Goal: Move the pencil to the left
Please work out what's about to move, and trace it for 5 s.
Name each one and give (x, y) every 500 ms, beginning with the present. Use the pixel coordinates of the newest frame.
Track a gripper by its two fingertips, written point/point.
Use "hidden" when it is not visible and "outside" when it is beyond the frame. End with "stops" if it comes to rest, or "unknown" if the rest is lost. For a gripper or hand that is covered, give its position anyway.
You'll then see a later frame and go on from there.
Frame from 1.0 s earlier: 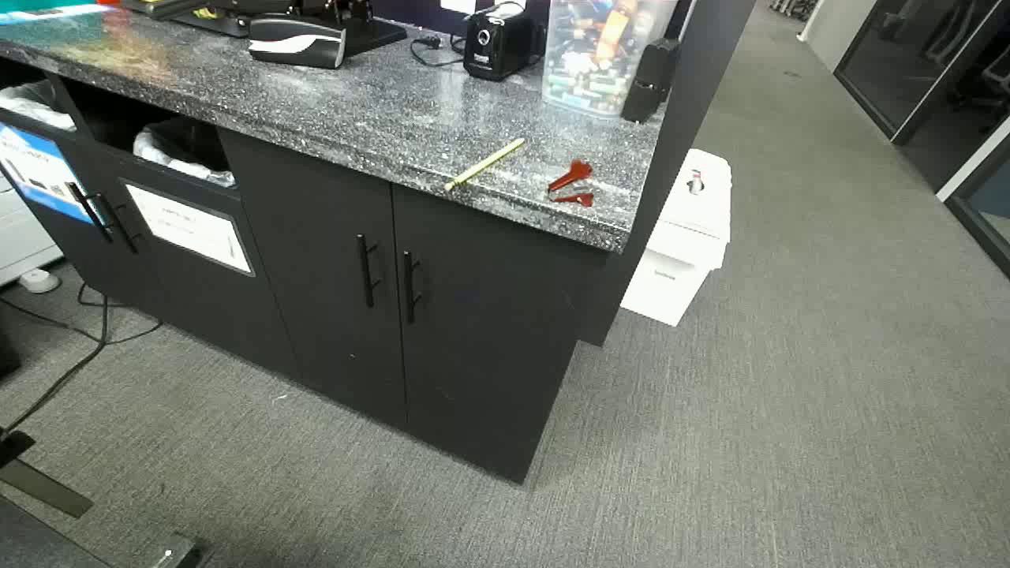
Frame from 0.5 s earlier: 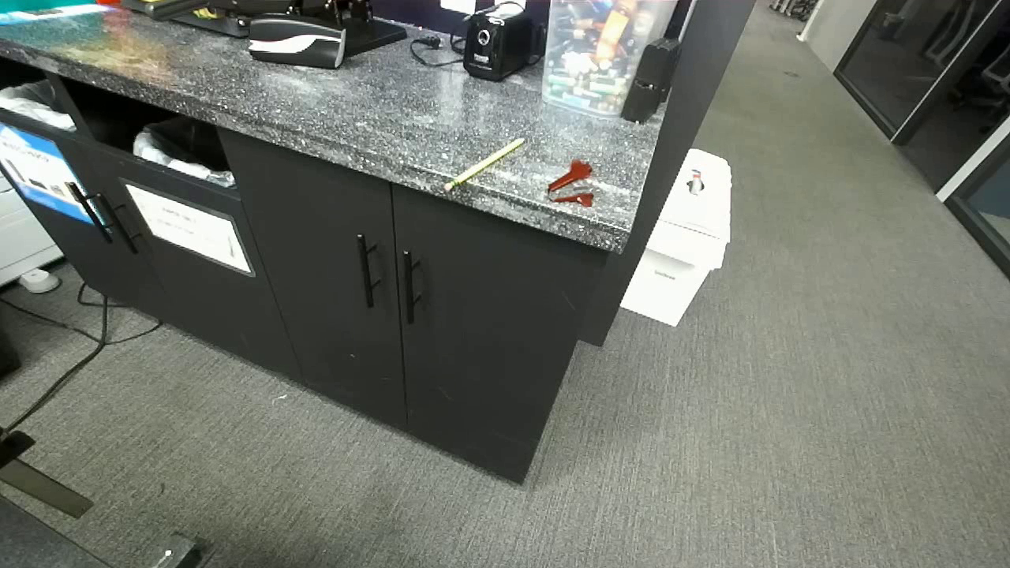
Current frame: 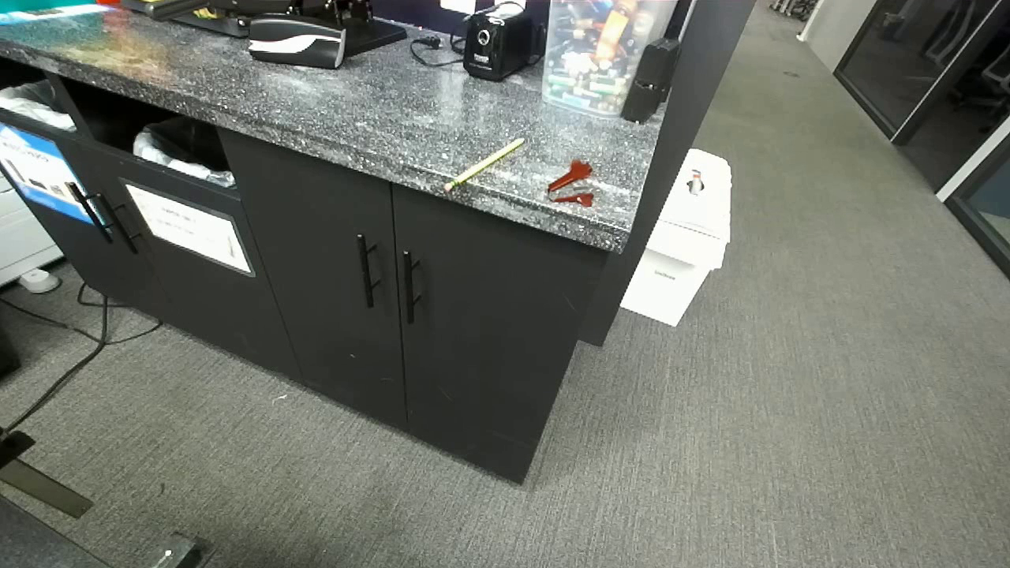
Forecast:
gripper: outside outside outside outside outside (506, 25)/outside (536, 92)/(496, 57) (536, 140)/(499, 104) (517, 170)/(482, 135) (505, 182)/(473, 148) (496, 179)/(482, 164)

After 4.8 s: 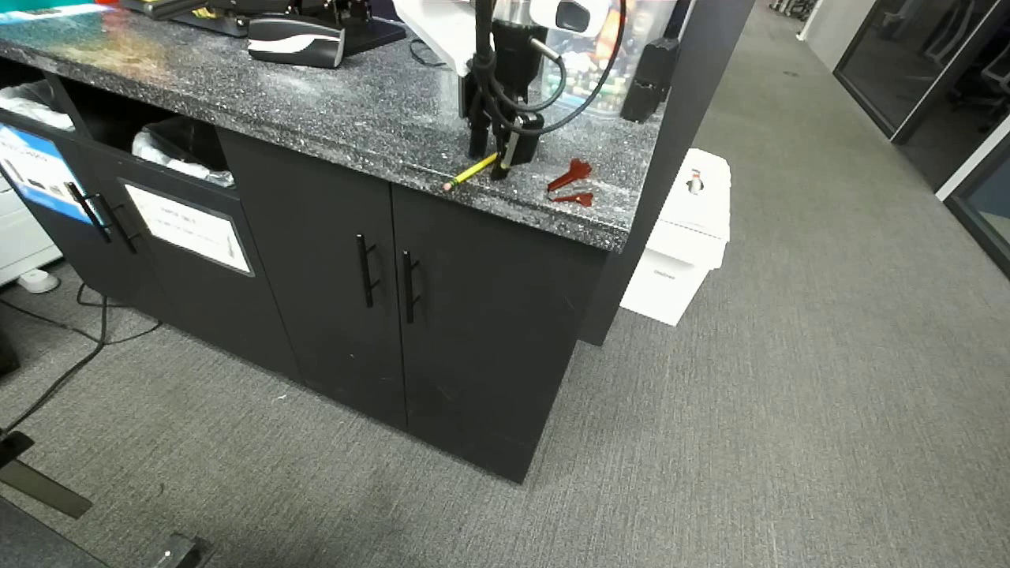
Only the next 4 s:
yellow pencil: (484, 164) (489, 163) (442, 127) (391, 88) (372, 96) (365, 114) (377, 124) (388, 134) (396, 142)
gripper: (499, 182)/(478, 159) (490, 171)/(486, 166) (478, 166)/(475, 162) (400, 94)/(397, 91) (355, 90)/(352, 87) (367, 121)/(363, 118) (380, 131)/(376, 127) (397, 138)/(373, 115) (392, 96)/(355, 59)

